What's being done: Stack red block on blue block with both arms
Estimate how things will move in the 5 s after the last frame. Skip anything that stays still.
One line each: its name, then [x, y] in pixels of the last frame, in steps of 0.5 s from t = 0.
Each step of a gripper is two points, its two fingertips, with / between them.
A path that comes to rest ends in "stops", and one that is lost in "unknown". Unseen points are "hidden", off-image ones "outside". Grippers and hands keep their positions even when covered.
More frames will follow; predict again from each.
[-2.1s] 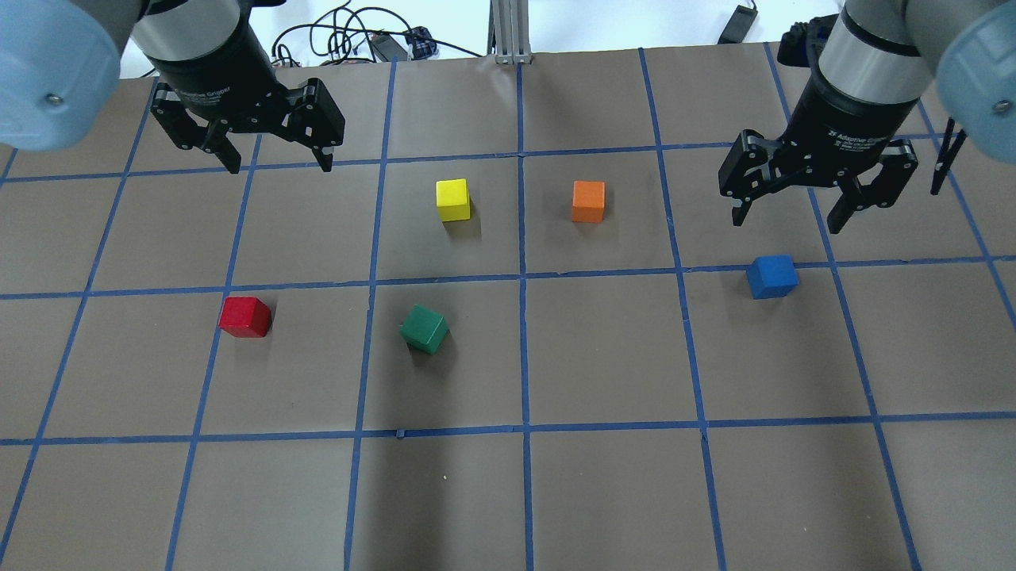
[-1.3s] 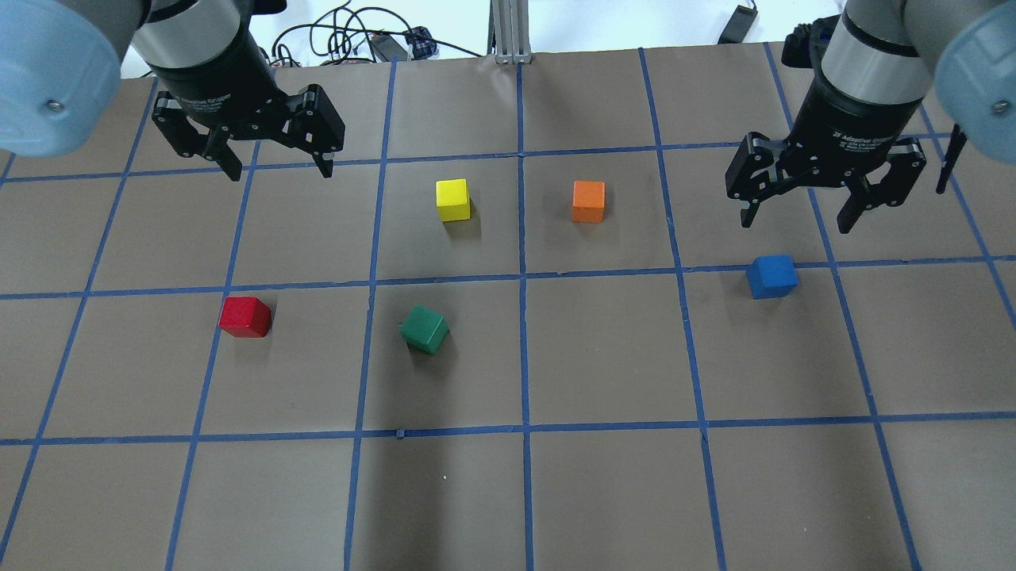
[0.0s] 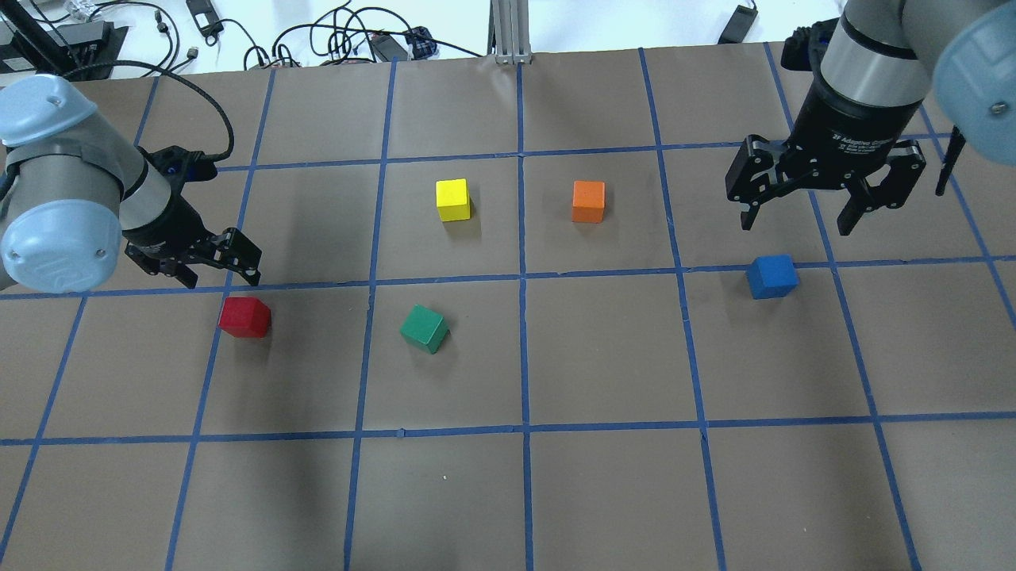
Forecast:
red block: [244, 317] [243, 311] [241, 305] [245, 291] [314, 239] [428, 241] [489, 253] [505, 259] [521, 266] stops
robot's left gripper: [198, 284]/[256, 281] [203, 305]/[257, 306] [219, 310]/[261, 315] [232, 288]/[262, 292] [296, 227]/[329, 231] [428, 235]/[462, 234] [495, 257]/[529, 254] [506, 264]/[538, 260] [500, 264]/[544, 258] [464, 232]/[521, 227] [359, 205]/[423, 208]

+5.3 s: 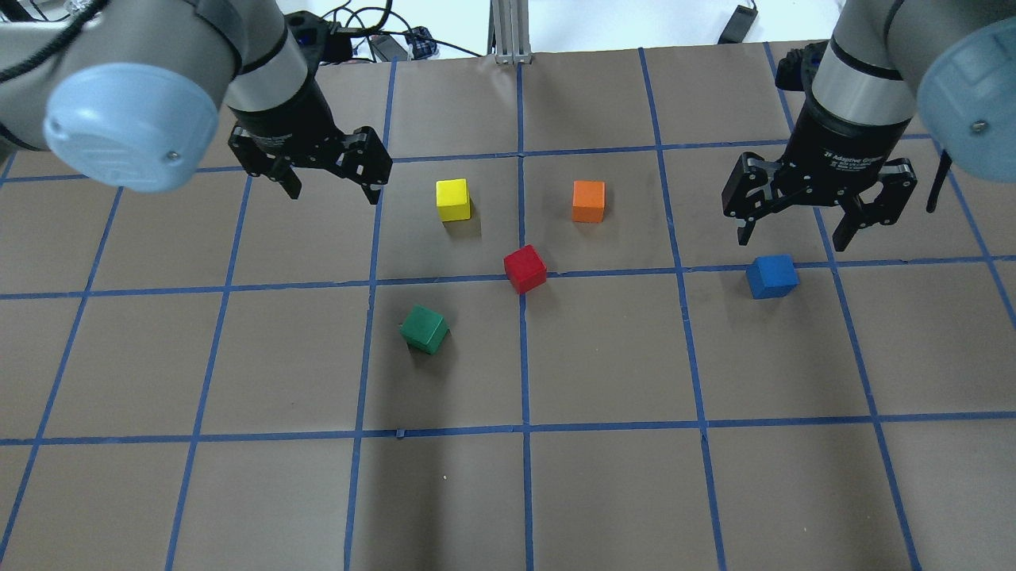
red block: [525, 268] [525, 268] [525, 268] [525, 268] [525, 268] [525, 268] [525, 268] [525, 269] [525, 271] [539, 264] [570, 249]
robot's left gripper: [301, 191]/[373, 196] [249, 170]/[331, 180] [244, 167]/[325, 177] [220, 162]/[304, 166] stops
robot's right gripper: [743, 241]/[831, 247] [742, 241]/[830, 248] [735, 240]/[821, 247] [677, 215]/[754, 217] [584, 227]/[651, 222] [526, 252]/[587, 240] [502, 266]/[558, 251] [501, 279]/[553, 259] [505, 291]/[554, 271] [514, 286]/[543, 274] [538, 267]/[570, 256]

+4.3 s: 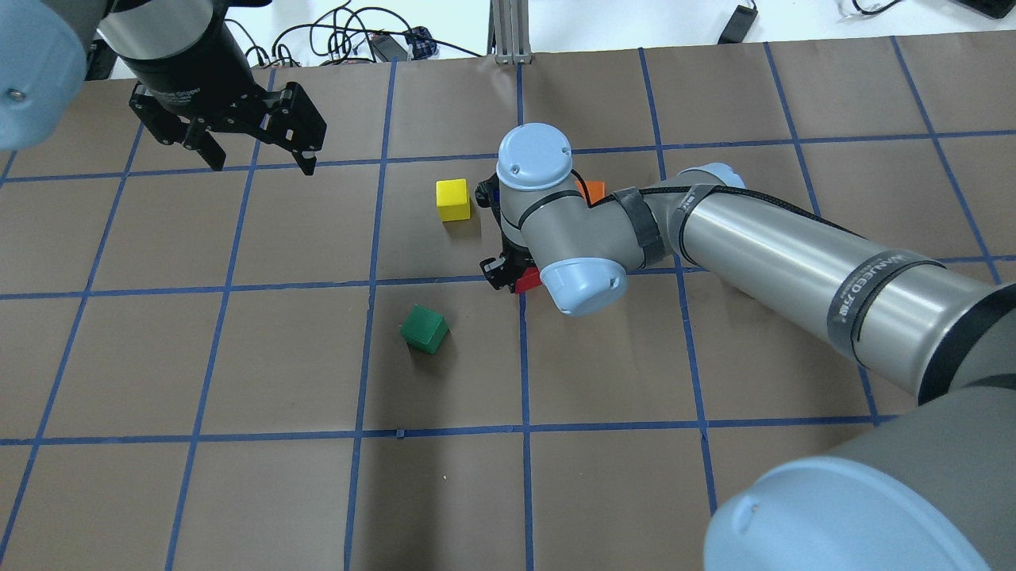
red block: [525, 271] [557, 255] [610, 242] [698, 248] [753, 265] [784, 272] stops
robot's right gripper: [511, 288]/[546, 274] [518, 276]/[549, 265] [593, 254]/[629, 246] [678, 262]/[716, 256] [736, 280]/[772, 272] [773, 293]/[806, 283] [776, 289]/[809, 279] stops

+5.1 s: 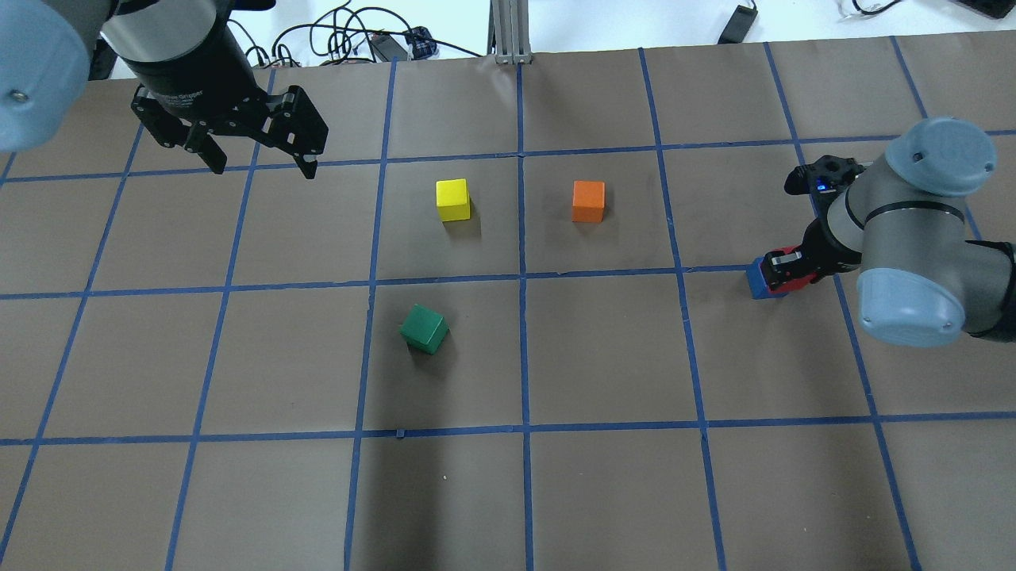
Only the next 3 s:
robot's right gripper: [772, 284]/[809, 278] [766, 281]/[825, 272] [789, 250]/[855, 244] [820, 195]/[902, 198] [761, 195]/[848, 200] [722, 215]/[808, 218] [717, 215]/[802, 217]

